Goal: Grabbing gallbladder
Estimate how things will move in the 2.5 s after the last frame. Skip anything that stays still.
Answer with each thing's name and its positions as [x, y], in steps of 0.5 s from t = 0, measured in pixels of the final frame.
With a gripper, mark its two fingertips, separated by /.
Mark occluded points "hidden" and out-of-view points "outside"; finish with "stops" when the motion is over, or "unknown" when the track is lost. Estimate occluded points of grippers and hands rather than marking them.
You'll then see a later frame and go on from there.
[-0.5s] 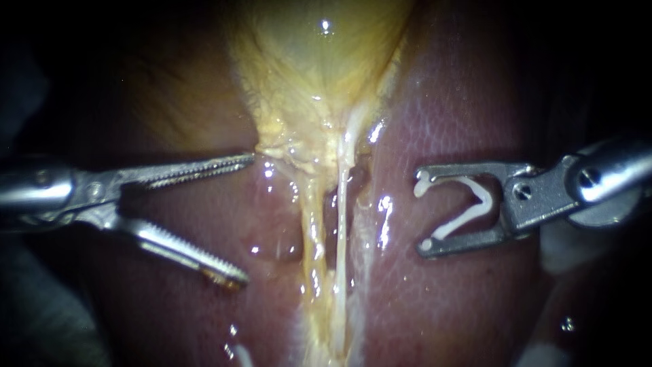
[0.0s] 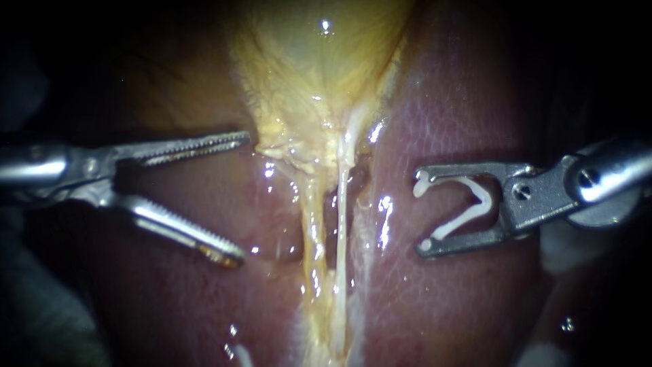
left gripper: [249, 137]/[242, 261] [296, 101]/[293, 204] [300, 131]/[296, 200] [293, 120]/[289, 172] [286, 109]/[282, 143] [279, 99]/[275, 115]

